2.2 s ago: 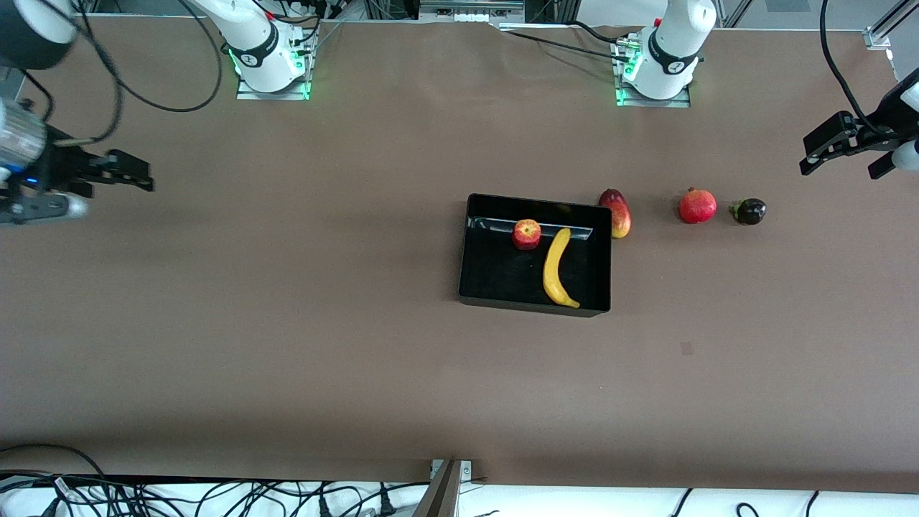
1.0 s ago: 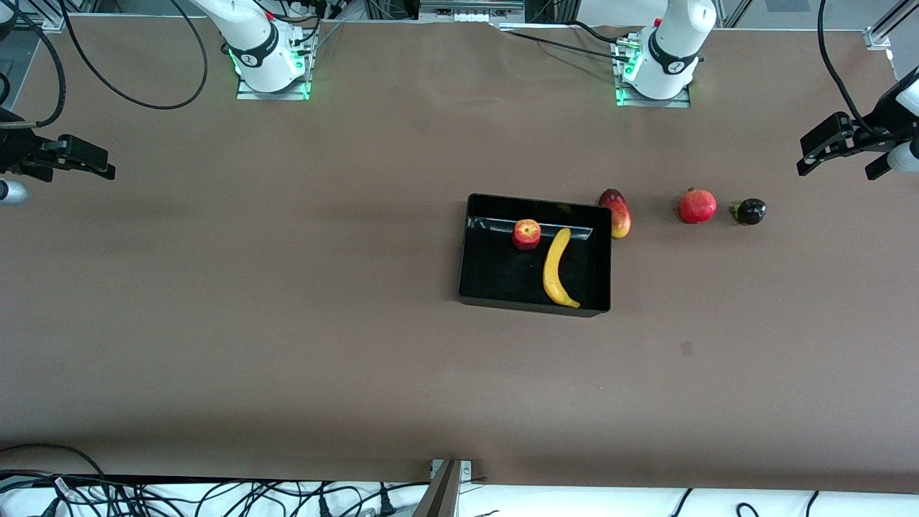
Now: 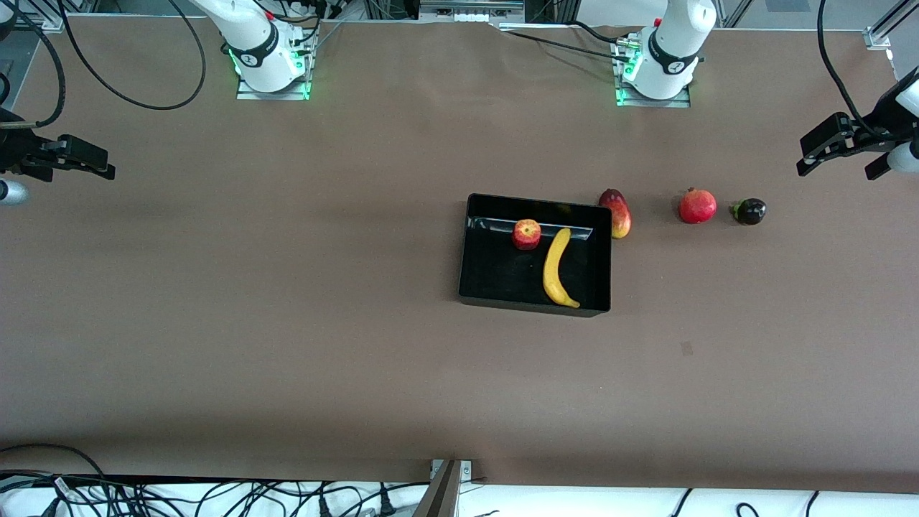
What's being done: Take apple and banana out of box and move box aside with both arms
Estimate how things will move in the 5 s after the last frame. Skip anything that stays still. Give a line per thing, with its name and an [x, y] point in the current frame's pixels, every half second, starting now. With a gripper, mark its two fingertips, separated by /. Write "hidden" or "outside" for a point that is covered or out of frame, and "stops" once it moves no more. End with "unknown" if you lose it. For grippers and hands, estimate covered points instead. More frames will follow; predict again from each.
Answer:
red-yellow apple: [527, 233] [527, 233] [527, 233] [527, 233] [527, 233] hidden hidden hidden hidden [695, 266] [696, 296]
robot's left gripper: [801, 171]/[864, 175] [770, 177]/[826, 181] [642, 232]/[690, 224] [565, 246]/[607, 236] [523, 239]/[563, 234] [503, 235]/[540, 232] [507, 230]/[541, 229] [509, 229]/[534, 228] [543, 231]/[571, 228] [654, 247]/[684, 249] [701, 294]/[730, 297]

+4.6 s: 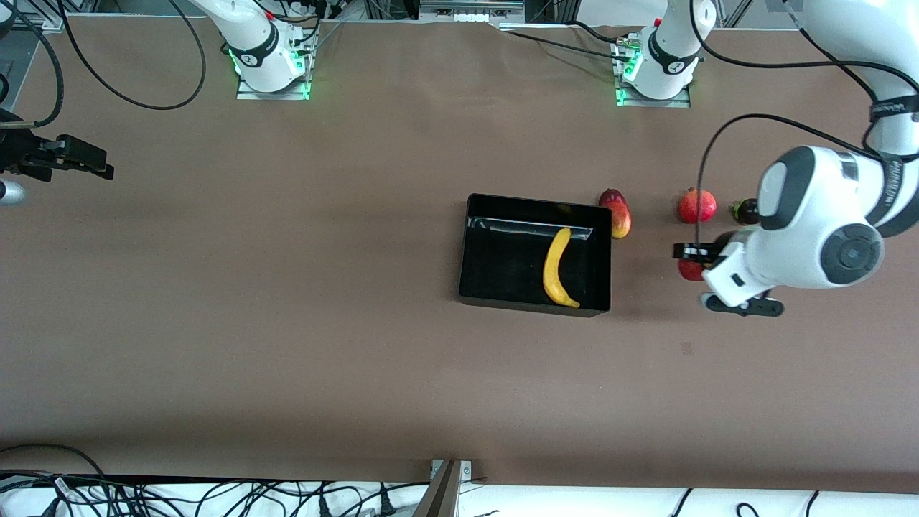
red-yellow apple: [695, 266] [696, 302] [696, 325] stops
yellow banana: [556, 269] [556, 269] [556, 269] [556, 269] [556, 269] [556, 269] [556, 269] [556, 269] [558, 264] [575, 252] [604, 243]
robot's left gripper: [674, 252]/[704, 254] [697, 301]/[725, 305] [680, 314]/[706, 319] [676, 311]/[717, 317] [603, 270]/[646, 278] [544, 260]/[583, 266] [541, 261]/[578, 265] [539, 267]/[571, 268] [547, 270]/[560, 270] [553, 263]/[567, 262] [589, 248]/[605, 248]

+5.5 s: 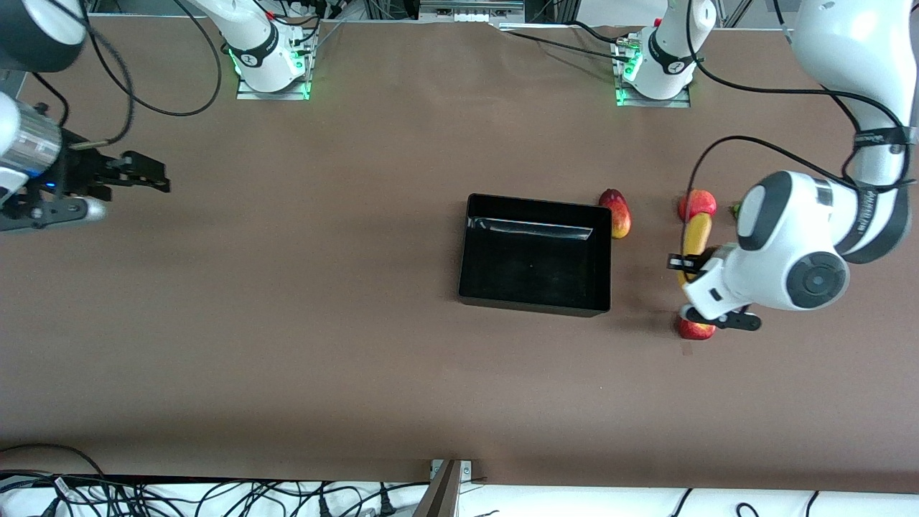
yellow banana: [695, 261] [719, 288] [743, 314] [757, 332] stops
black box: [536, 254] [536, 254] [536, 254] [536, 254] [536, 254] [531, 257] [508, 270] [411, 264] [314, 258] [254, 255] [250, 257]
robot's left gripper: [676, 262]/[692, 264] [757, 293]/[773, 297] [750, 319]/[765, 323] [743, 328]/[757, 333] [741, 330]/[756, 335] [739, 324]/[779, 335] [758, 289]/[805, 297] [769, 234]/[825, 237] [785, 165]/[854, 170] [779, 145]/[846, 150] [789, 147]/[855, 150]
robot's right gripper: [113, 195]/[166, 187] [203, 219]/[250, 212] [329, 238]/[373, 243] [407, 225]/[449, 230] [454, 223]/[488, 227] [461, 232]/[466, 233] [445, 237]/[447, 237] [370, 245]/[372, 245] [242, 245]/[244, 245] [174, 238]/[176, 238] [174, 233]/[192, 233]

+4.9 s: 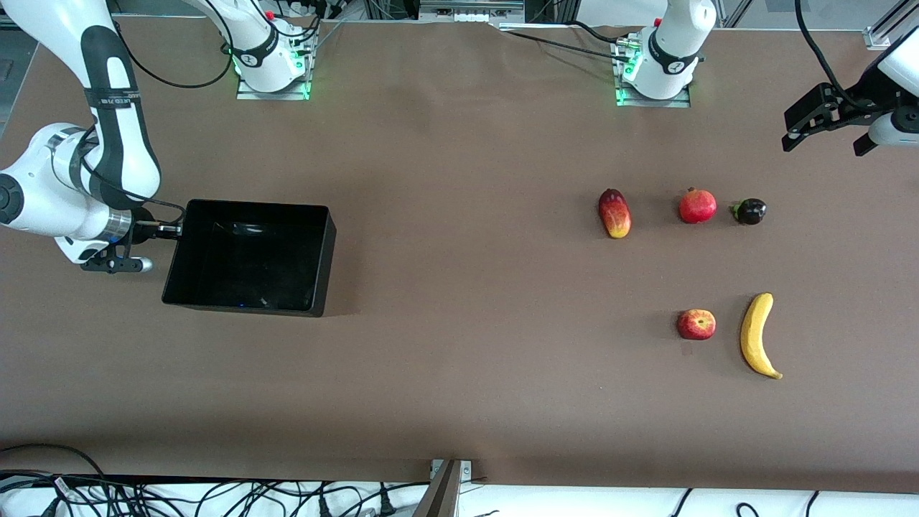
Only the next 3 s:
robot's right gripper: [177, 235]/[188, 236] [124, 235]/[165, 231] [42, 229]/[100, 222] [29, 221]/[89, 216] [18, 214]/[80, 207] [27, 178]/[85, 175] [45, 179]/[103, 174]

